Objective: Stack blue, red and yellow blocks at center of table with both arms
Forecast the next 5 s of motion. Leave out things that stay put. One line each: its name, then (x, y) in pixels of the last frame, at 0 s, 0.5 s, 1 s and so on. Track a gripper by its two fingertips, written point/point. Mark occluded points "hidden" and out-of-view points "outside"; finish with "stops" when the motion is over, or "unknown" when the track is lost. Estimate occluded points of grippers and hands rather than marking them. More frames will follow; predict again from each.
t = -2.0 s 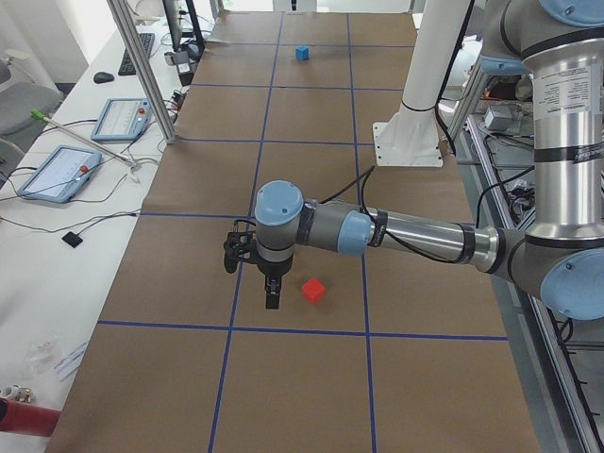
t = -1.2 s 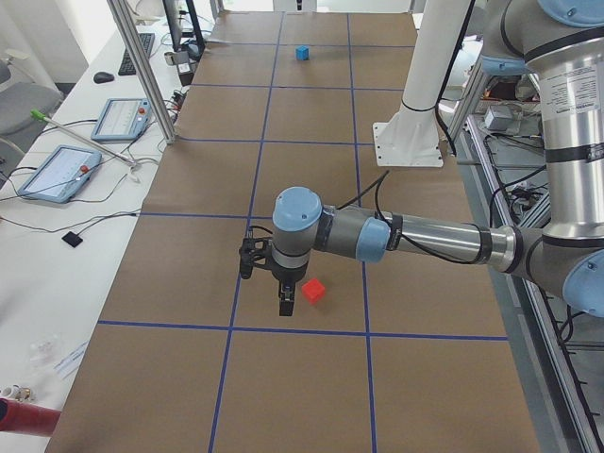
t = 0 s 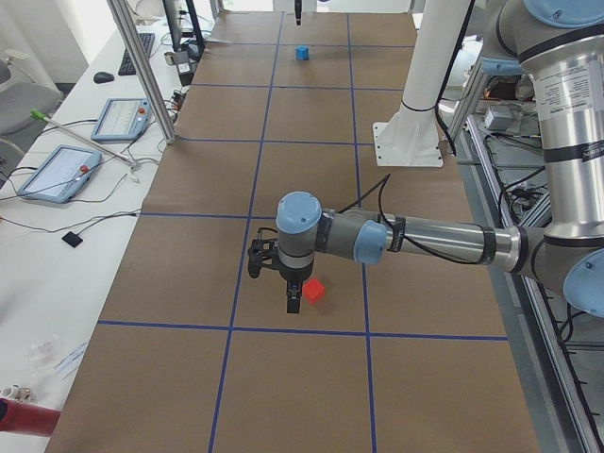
blue block: (302, 53) (302, 53) (302, 53) (302, 53) (302, 53) (302, 53) (297, 54) (289, 55) (281, 58) (275, 75) (281, 107)
robot's left gripper: (293, 310)/(295, 278) (292, 309)/(295, 278) (291, 305)/(294, 274) (289, 302)/(293, 271) (290, 302)/(293, 271) (290, 302)/(293, 271) (290, 302)/(293, 271) (290, 302)/(293, 271) (288, 299)/(292, 268) (280, 292)/(286, 262) (278, 289)/(284, 259)
robot's right gripper: (298, 30)/(299, 22) (295, 45)/(300, 37) (291, 52)/(299, 45) (292, 55)/(299, 49) (294, 55)/(301, 48) (295, 57)/(303, 50) (299, 58)/(306, 52) (299, 58)/(303, 54) (280, 63)/(285, 58) (275, 85)/(278, 80) (279, 120)/(282, 113)

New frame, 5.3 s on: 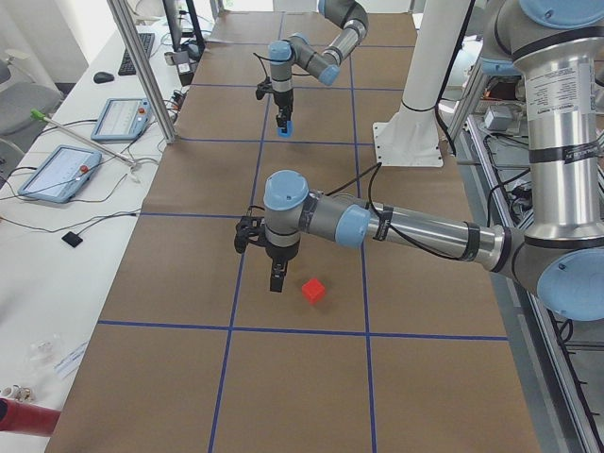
blue block: (285, 128) (288, 132) (292, 136) stops
robot's left gripper: (277, 289)/(283, 260) (277, 288)/(283, 259) (276, 287)/(282, 258) (276, 287)/(282, 257) (276, 287)/(282, 257) (285, 292)/(287, 263) (289, 301)/(288, 274) (305, 301)/(294, 276) (314, 302)/(300, 279) (317, 302)/(305, 279) (319, 306)/(307, 283)
robot's right gripper: (284, 134)/(287, 127) (290, 140)/(293, 132) (291, 141)/(294, 134) (293, 143)/(295, 135) (294, 143)/(296, 136) (291, 134)/(294, 123) (292, 119)/(295, 108) stops

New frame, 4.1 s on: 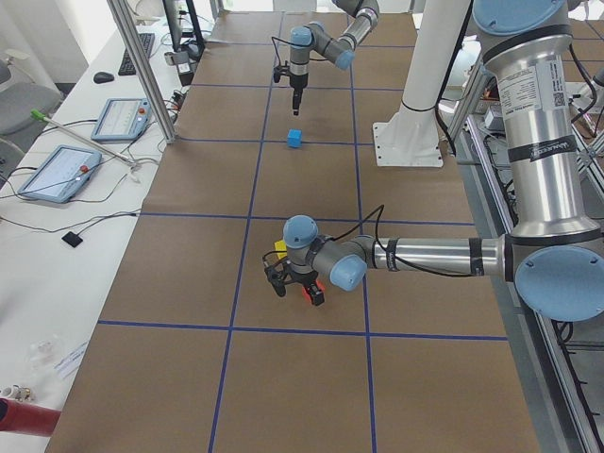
red block: (313, 290) (313, 290) (313, 290) (312, 291) (301, 237) (290, 182) (278, 128) (284, 125) (287, 126) (291, 127) (294, 128)
robot's left gripper: (314, 302)/(301, 279) (318, 304)/(305, 280) (320, 306)/(307, 282) (321, 302)/(310, 281) (318, 260)/(313, 246) (295, 183)/(292, 169) (281, 135)/(282, 124) (285, 130)/(288, 122) (290, 133)/(292, 125) (293, 133)/(295, 125) (297, 134)/(299, 126)
robot's right gripper: (295, 118)/(298, 107) (296, 118)/(298, 107) (296, 118)/(298, 107) (295, 116)/(298, 105) (292, 106)/(295, 96) (287, 90)/(290, 80) (282, 70)/(285, 60) (282, 62)/(285, 53) stops

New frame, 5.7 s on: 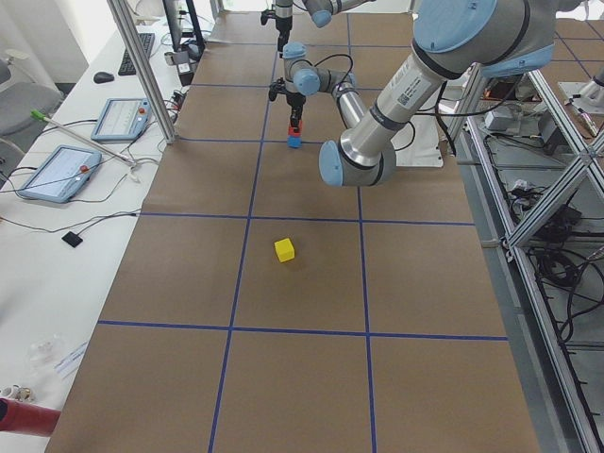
yellow block: (284, 250) (284, 250) (284, 250) (284, 250) (284, 250) (284, 250) (284, 250) (284, 250) (285, 222) (286, 178) (287, 133)
robot's left gripper: (296, 134)/(299, 126) (296, 135)/(299, 127) (296, 136)/(299, 125) (295, 130)/(299, 116) (291, 133)/(297, 118) (283, 201)/(289, 182) (281, 253)/(277, 231) (282, 262)/(275, 241) (282, 261)/(275, 243) (285, 220)/(280, 208) (281, 135)/(278, 124)

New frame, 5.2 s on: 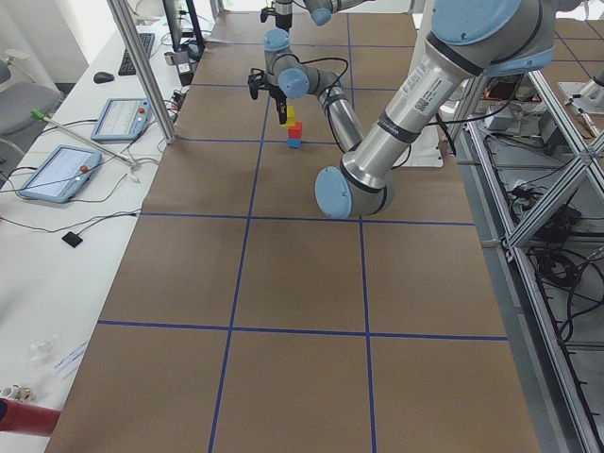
robot's left gripper: (283, 123)/(282, 112) (283, 120)/(283, 111) (284, 123)/(285, 114) (290, 125)/(291, 117) (291, 125)/(291, 117) (290, 125)/(291, 117) (289, 125)/(290, 117) (289, 125)/(290, 117) (287, 125)/(289, 111) (293, 124)/(295, 109) (283, 182)/(290, 163)
robot's right gripper: (281, 60)/(284, 51) (282, 60)/(285, 51) (282, 60)/(285, 52) (282, 60)/(285, 52) (282, 60)/(285, 52) (282, 60)/(285, 52) (282, 60)/(285, 51) (282, 60)/(285, 51) (282, 60)/(285, 51) (281, 56)/(285, 48) (280, 32)/(283, 25)

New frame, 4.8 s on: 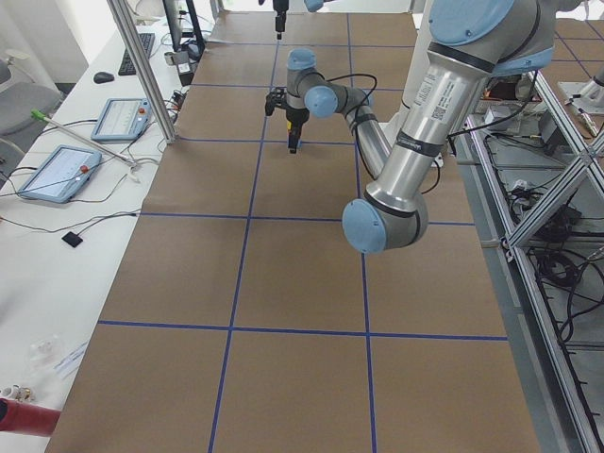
robot's left gripper: (294, 149)/(299, 132) (266, 222)/(277, 201) (253, 275)/(265, 249) (265, 290)/(272, 260) stops
robot's right gripper: (280, 45)/(283, 38) (283, 22)/(285, 16) (280, 18)/(281, 12) (277, 19)/(279, 13) (278, 19)/(280, 13) (279, 18)/(281, 12) (286, 16)/(287, 10) stops

